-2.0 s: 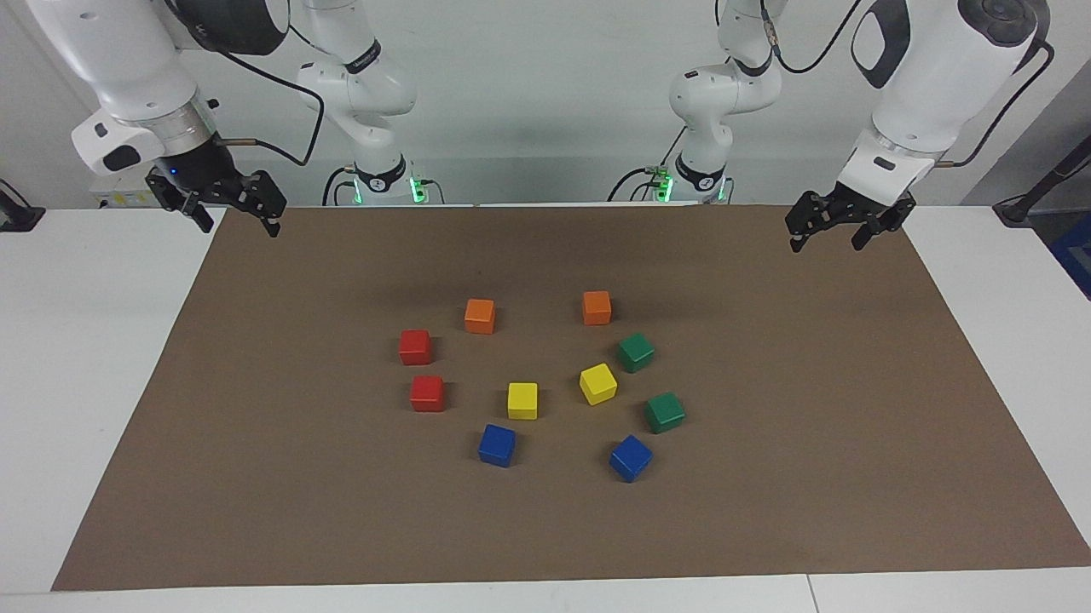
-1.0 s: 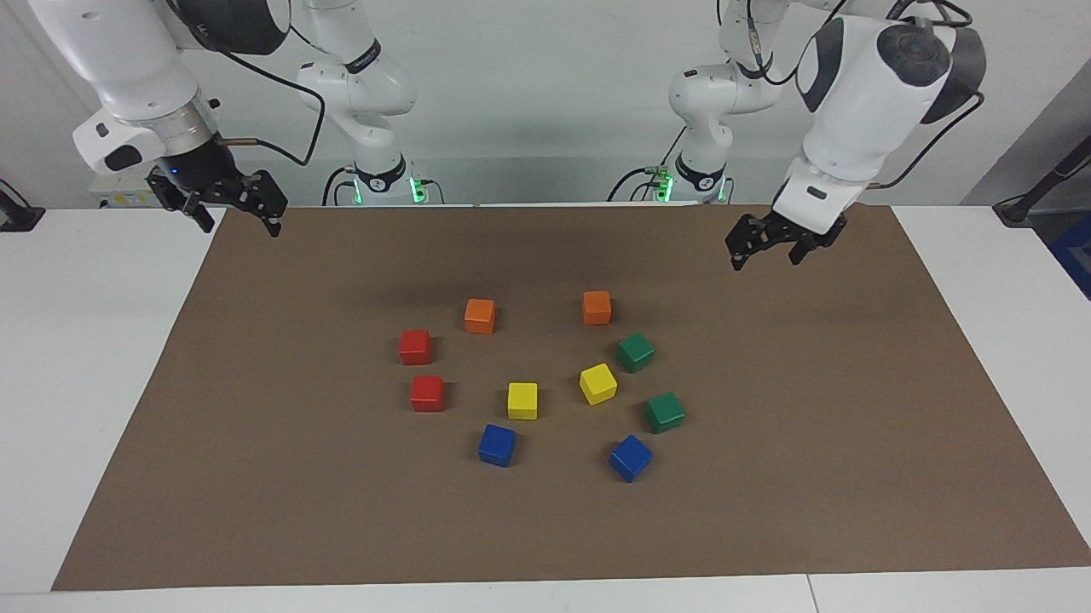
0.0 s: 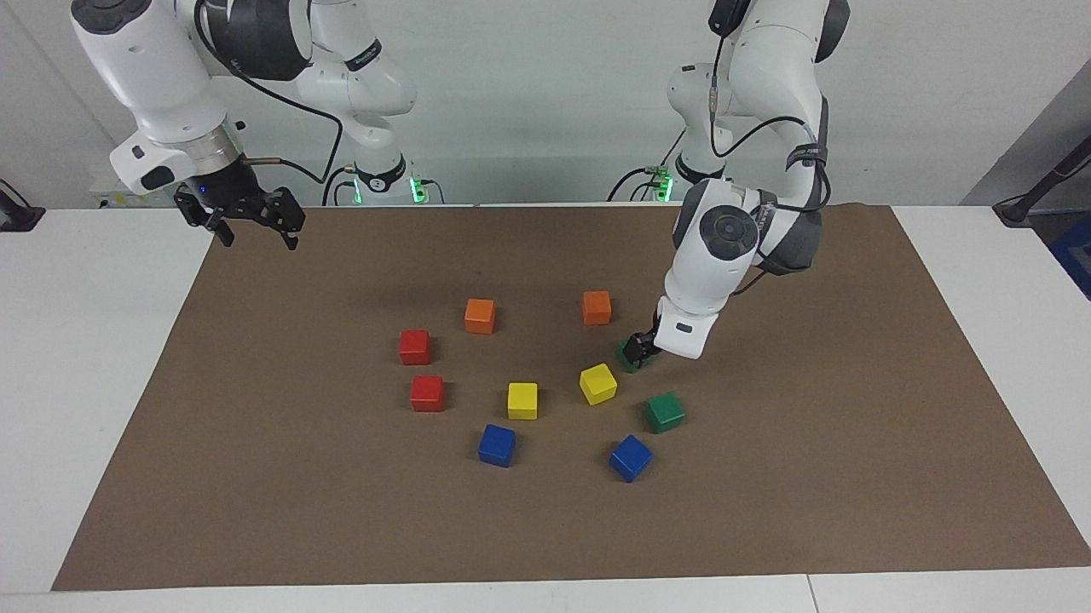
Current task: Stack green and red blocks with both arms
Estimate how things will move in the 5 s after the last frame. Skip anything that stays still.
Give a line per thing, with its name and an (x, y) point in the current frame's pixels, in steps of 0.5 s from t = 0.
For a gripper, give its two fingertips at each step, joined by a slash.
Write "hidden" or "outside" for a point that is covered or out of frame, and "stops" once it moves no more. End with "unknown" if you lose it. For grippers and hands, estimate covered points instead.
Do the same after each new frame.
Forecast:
green block: (636, 352) (636, 352) (636, 352) (636, 352) (650, 350) (717, 341) (792, 350) (818, 368) stops
robot's left gripper: (640, 365)/(682, 346) (629, 364)/(668, 345) (621, 362)/(659, 343) (619, 362)/(657, 343) (630, 360)/(653, 349) (705, 343)/(732, 337) (785, 348)/(813, 347) (806, 367)/(834, 369) (808, 370)/(835, 372) (805, 370)/(831, 369) (795, 371)/(832, 369)
robot's right gripper: (232, 242)/(291, 245) (233, 241)/(292, 245) (233, 241)/(293, 245) (233, 241)/(293, 244) (236, 242)/(295, 245) (308, 278)/(364, 280) (342, 323)/(394, 323) (373, 349)/(423, 348) (383, 356)/(431, 355) (394, 353)/(441, 350) (393, 350)/(439, 348)

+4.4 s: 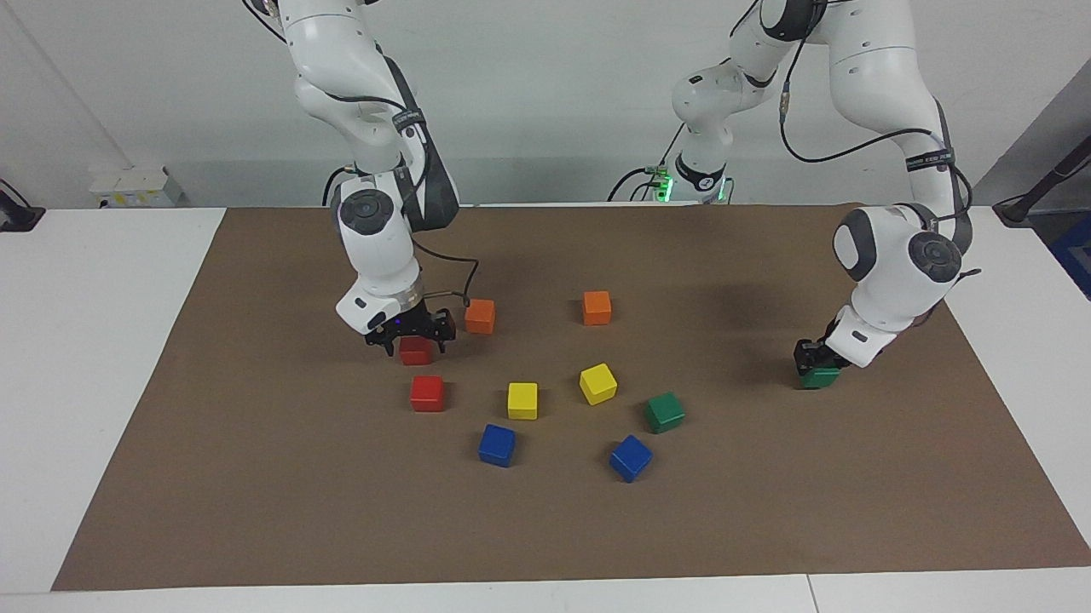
green block: (663, 412) (663, 412) (663, 412) (663, 412) (663, 412) (663, 412) (663, 412) (663, 412) (663, 412) (665, 411) (729, 387)
red block: (414, 347) (414, 347) (414, 347) (414, 347) (414, 347) (376, 350) (320, 355) (294, 362) (300, 371) stops
robot's left gripper: (806, 371)/(832, 369) (797, 371)/(830, 370) (802, 376)/(849, 372) (731, 390)/(777, 379) (666, 407)/(708, 390) (656, 419)/(697, 399) (651, 420)/(693, 402) (652, 425)/(693, 406) (649, 426)/(689, 408) (656, 422)/(681, 411) (714, 397)/(740, 387)
robot's right gripper: (393, 353)/(441, 350) (393, 350)/(440, 348) (392, 350)/(438, 348) (393, 351)/(439, 349) (403, 353)/(430, 353) (379, 352)/(406, 353) (282, 358)/(311, 357) (282, 367)/(310, 366) (288, 376)/(316, 375) stops

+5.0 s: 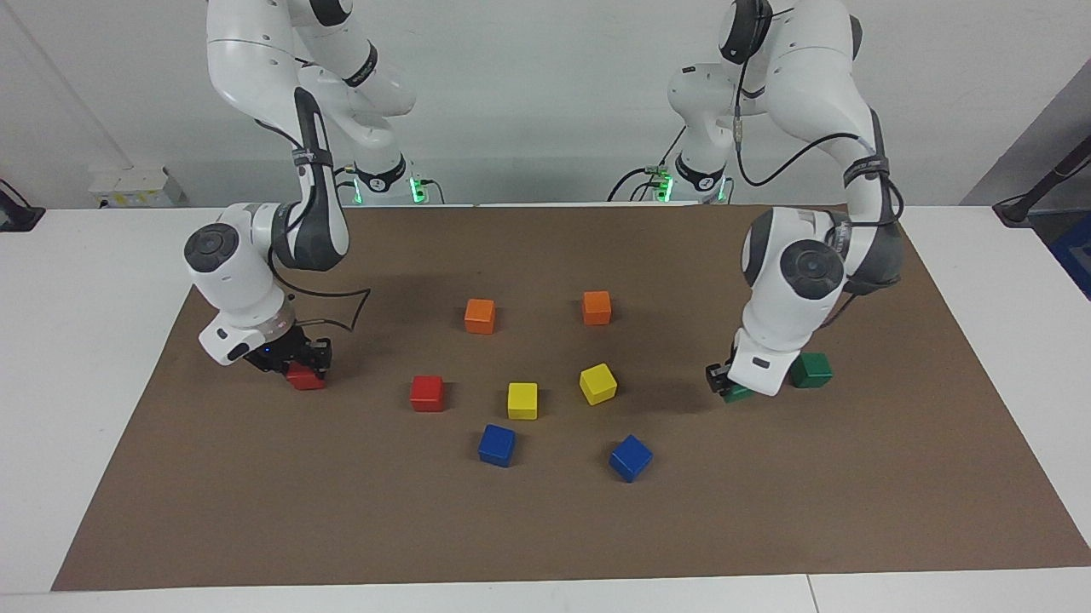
green block: (735, 385) (810, 362) (849, 356) (833, 359) stops
robot's left gripper: (722, 393)/(748, 384) (798, 365)/(827, 362) (831, 363)/(860, 362) (819, 362)/(846, 361) (817, 364)/(845, 363) stops
robot's right gripper: (292, 377)/(320, 376) (292, 377)/(321, 376) (277, 376)/(327, 374) (271, 353)/(328, 346) (298, 355)/(357, 348) (358, 381)/(415, 376) (389, 398)/(441, 396) (387, 388)/(437, 386) (398, 389)/(448, 386) (401, 389)/(449, 387) (412, 392)/(455, 390)

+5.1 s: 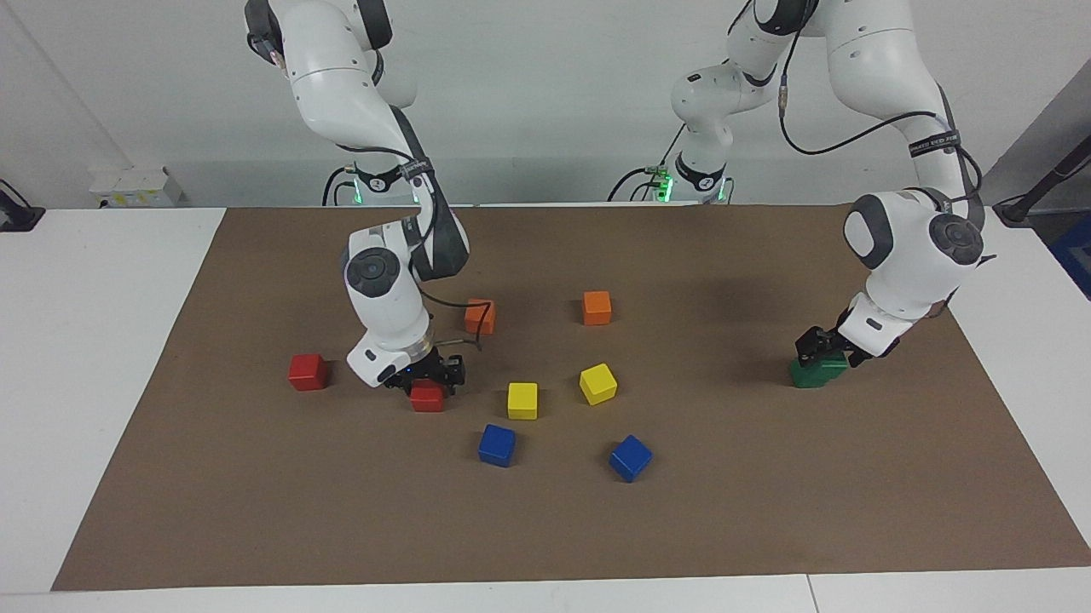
red block: (426, 393) (420, 395) (390, 392) (320, 388) (301, 364) stops
robot's left gripper: (807, 362)/(853, 362) (808, 361)/(855, 360) (825, 328)/(876, 327) (823, 256)/(879, 254) (820, 250)/(875, 249) (814, 249)/(870, 249) (814, 253)/(869, 250) (799, 258)/(854, 257) stops
robot's right gripper: (412, 393)/(451, 392) (410, 396)/(437, 396) (380, 391)/(410, 392) (298, 388)/(331, 388) (295, 368)/(325, 367) (281, 363)/(311, 362) stops

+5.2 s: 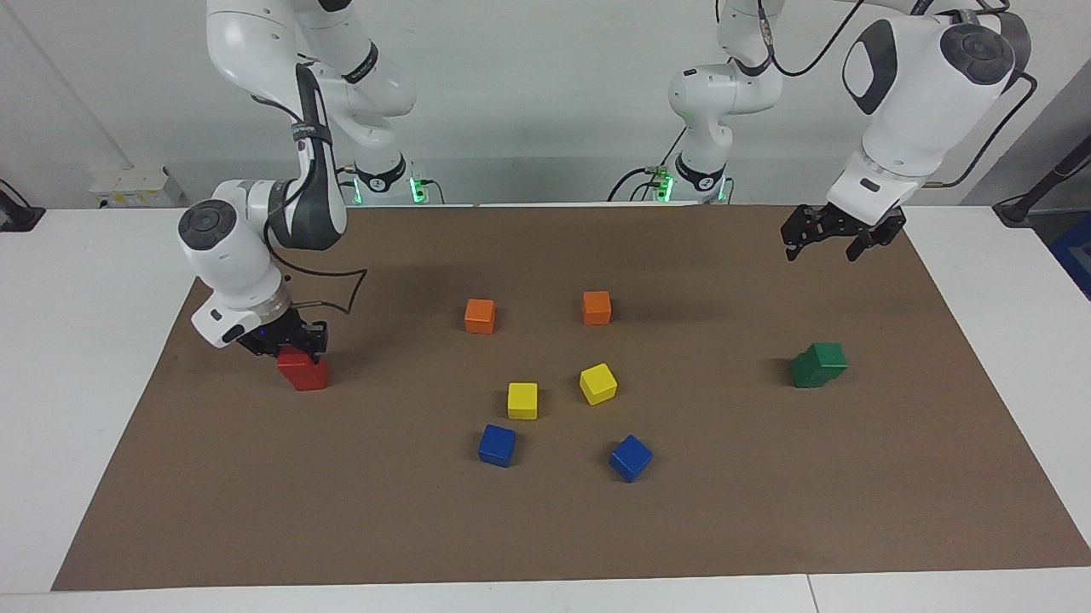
robot's right gripper: (286, 361)/(315, 360) (288, 361)/(317, 360) (287, 362)/(316, 361) (287, 362)/(317, 361) (280, 361)/(322, 360) (274, 361)/(324, 359) (268, 364)/(319, 362) (267, 364)/(318, 362) (255, 367)/(309, 365) (232, 318)/(294, 316) (220, 255)/(286, 254)

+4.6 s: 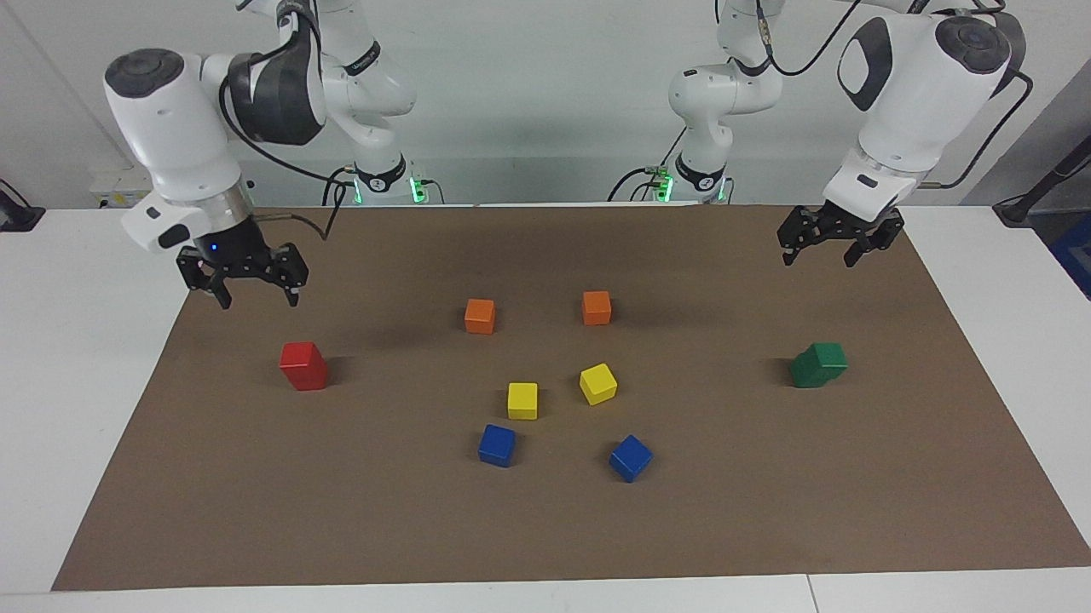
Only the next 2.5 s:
robot's right gripper: (230, 306)/(292, 304) (220, 253)/(285, 252) (218, 225)/(282, 224) stops

